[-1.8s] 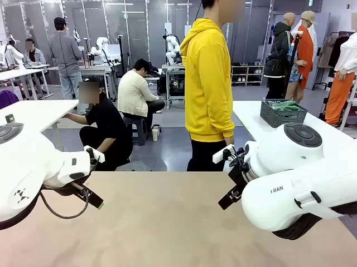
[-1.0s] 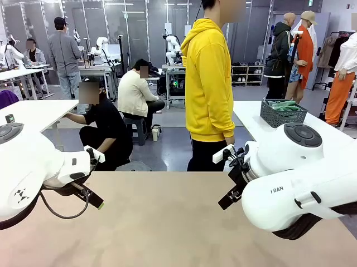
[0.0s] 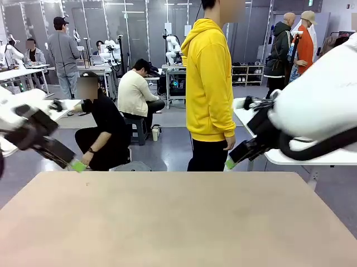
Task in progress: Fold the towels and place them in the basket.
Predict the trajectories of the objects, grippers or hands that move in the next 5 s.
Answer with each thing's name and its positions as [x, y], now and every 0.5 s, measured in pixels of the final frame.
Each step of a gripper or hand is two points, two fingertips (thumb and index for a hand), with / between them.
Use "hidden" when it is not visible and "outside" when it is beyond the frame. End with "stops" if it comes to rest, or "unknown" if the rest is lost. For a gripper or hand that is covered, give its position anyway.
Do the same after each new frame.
dark gray plastic basket: hidden [283, 113] [283, 113] [283, 113] [283, 113] [277, 107] [272, 98] [277, 86] [282, 84] [284, 79] [286, 66]
green towel: hidden [285, 107] [285, 107] [285, 107] [285, 107] [279, 100] [273, 92] [272, 86] [268, 98] [273, 103] [275, 106]
small black device: hidden [10, 118] [10, 118] [10, 118] [10, 118] [22, 111] [34, 103] hidden hidden hidden hidden
hand on the left: [231, 147]/[224, 150] [231, 147]/[224, 150] [234, 149]/[227, 152] [259, 116]/[255, 122] [288, 110]/[288, 117] [288, 102]/[289, 109] [283, 92]/[283, 99] [286, 80]/[286, 87] [288, 80]/[289, 85] [288, 76]/[290, 81] [287, 64]/[291, 68]
hand on the right: outside outside outside outside [271, 93]/[275, 96] outside outside outside outside outside [268, 64]/[272, 61]
robot's left gripper: [81, 170]/[69, 166] [5, 152]/[12, 160] outside outside stops
robot's right gripper: [249, 159]/[229, 165] [298, 159]/[292, 148] [345, 164]/[356, 144] [346, 167]/[356, 147] stops

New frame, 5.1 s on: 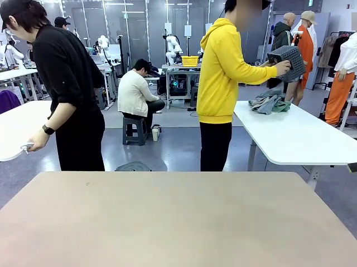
dark gray plastic basket: [286, 63] [290, 91] [295, 118] [330, 135] [332, 137] stops
light blue towel: [269, 101] hidden hidden hidden hidden hidden hidden [269, 101] [273, 90] [278, 82] [239, 105]
hand on the left: [287, 61]/[291, 65] [286, 90]/[291, 97] [285, 118]/[292, 130] [327, 129]/[335, 141] [311, 127]/[316, 138] [285, 136]/[287, 144] [259, 144]/[257, 150] [234, 153]/[227, 156] [234, 148]/[228, 150] [248, 119]/[245, 125] [240, 99]/[241, 105]
hand on the right: [268, 64]/[272, 61] [274, 83]/[280, 82] [281, 102]/[288, 103] [305, 111]/[312, 111] [287, 108]/[293, 112] [279, 103]/[284, 106] [271, 98]/[276, 100] [262, 93]/[267, 93] [270, 77]/[274, 74] [273, 60]/[279, 56] [245, 73]/[249, 75]

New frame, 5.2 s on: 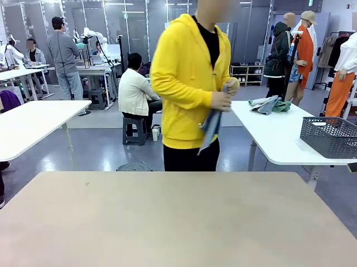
light blue towel: [212, 121] [192, 131] [182, 142] [179, 146] [168, 161] [157, 214] [162, 227] stops
hand on the left: [228, 97]/[231, 103] [187, 106]/[191, 112] [165, 116]/[167, 122] [143, 116]/[146, 125] [126, 122]/[128, 133] [112, 157]/[109, 169] [125, 189]/[124, 196] [140, 170]/[142, 176] [144, 164]/[145, 170] [147, 169]/[144, 176] [187, 163]/[182, 167]
hand on the right: [226, 85]/[229, 92] [197, 89]/[199, 94] [205, 110]/[207, 116] [213, 122]/[215, 128] [213, 130]/[215, 136] [211, 159]/[213, 168] [205, 191]/[209, 195] [216, 169]/[221, 174] [219, 154]/[223, 160] [218, 145]/[222, 151] [233, 121]/[238, 125]
robot's right gripper: [347, 168]/outside [347, 168]/outside [347, 168]/outside [347, 168]/outside [347, 168]/outside [347, 168]/outside [347, 168]/outside [347, 168]/outside [348, 163]/outside [339, 149]/[345, 143] [300, 139]/[307, 152]

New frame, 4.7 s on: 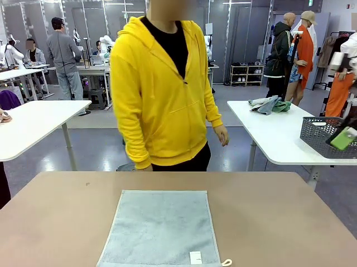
beige towel: [262, 103] [262, 103] hidden [262, 103] [260, 100] [257, 100] [254, 101] [250, 102] [251, 115] [273, 107] [276, 119]
hand on the left: [151, 169]/[148, 176] [211, 159]/[204, 162] [223, 157]/[217, 160] outside [246, 139]/[244, 144] [250, 126]/[250, 132] [255, 110]/[256, 117] [259, 95]/[263, 102] [265, 101]/[264, 107] [300, 89]/[300, 98] [280, 111]/[280, 118]
hand on the right: [220, 140]/[224, 146] [242, 108]/[248, 111] [256, 98]/[262, 97] [262, 100]/[268, 97] [263, 94]/[267, 92] [261, 90]/[265, 88] [258, 85]/[261, 85] [255, 81]/[258, 83] outside [273, 78]/[278, 78] outside
robot's left gripper: outside [1, 202]/[23, 170] [23, 220]/[46, 186] [34, 219]/[55, 187] [35, 219]/[55, 186] [58, 225]/[75, 193] [91, 238]/[102, 208] [102, 253]/[113, 222] outside/[112, 239] outside/[113, 244] outside/[113, 248]
robot's right gripper: [325, 145]/[331, 147] [281, 140]/[290, 159] [255, 174]/[265, 203] [246, 199]/[254, 231] [245, 200]/[253, 232] [237, 209]/[244, 241] [224, 229]/[229, 261] [221, 241]/outside [217, 247]/outside [217, 255]/outside [211, 254]/outside

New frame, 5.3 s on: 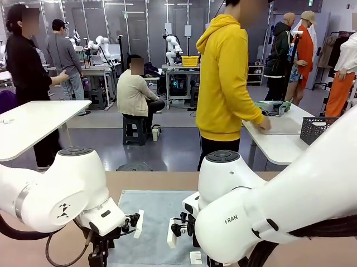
light blue towel: [162, 229] [162, 229] [162, 230] [162, 230] [162, 229] [162, 222] [162, 222] [162, 219] [162, 217] stops
beige towel: [278, 126] [270, 124] [270, 124] [273, 127] [276, 130] [278, 132] hidden hidden hidden hidden [291, 149]
hand on the left: [268, 123]/[268, 130] [275, 115]/[273, 122] [293, 122]/[291, 129] [288, 126]/[287, 132] [283, 129]/[283, 135] [279, 129]/[282, 134] outside outside outside outside [296, 146]/[298, 152]
robot's left gripper: outside/[113, 248] outside/[111, 262] [109, 265]/[111, 259] [109, 263]/[110, 261] [106, 254]/[107, 253] [107, 239]/[107, 238] [116, 219]/[117, 218] [121, 204]/[121, 204] [121, 203]/[121, 202] [123, 202]/[123, 202] [126, 203]/[126, 199]
robot's right gripper: [210, 256]/outside outside outside outside [216, 258]/[216, 259] [211, 235]/[211, 237] [207, 221]/[207, 222] [206, 209]/[206, 210] [205, 207]/[205, 208] [204, 208]/[204, 209] [204, 204]/[204, 207]

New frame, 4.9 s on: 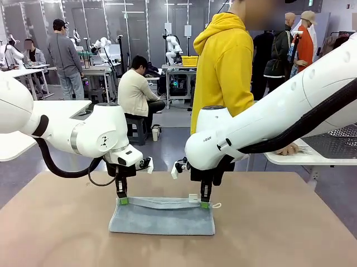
gray towel: hidden hidden hidden hidden [265, 101] hidden [247, 103] hidden [273, 97] [261, 113] [257, 116]
hand on the left: [296, 146]/[297, 152] [297, 146]/[300, 152] outside outside outside outside outside [244, 98]/[246, 102] [298, 75]/[298, 82] [289, 92]/[290, 97] [278, 103]/[279, 109]
hand on the right: outside outside [247, 108]/[253, 108] [261, 101]/[267, 99] [258, 92]/[263, 89] outside [249, 84]/[254, 83] outside [273, 70]/[278, 68] [266, 86]/[271, 86] outside
robot's left gripper: [125, 203]/[125, 201] [127, 203]/[127, 190] [122, 198]/[122, 183] [119, 201]/[119, 184] [119, 201]/[118, 184] [97, 211]/[89, 195] [56, 212]/[45, 199] [49, 208]/[37, 194] stops
robot's right gripper: [205, 205]/[204, 207] [204, 198]/[202, 208] [210, 185]/[207, 203] [210, 187]/[207, 205] [210, 186]/[207, 204] [229, 189]/[213, 204] [238, 209]/[211, 212] [230, 211]/[203, 210] [227, 215]/[200, 210] [221, 216]/[195, 211] [221, 217]/[196, 212]

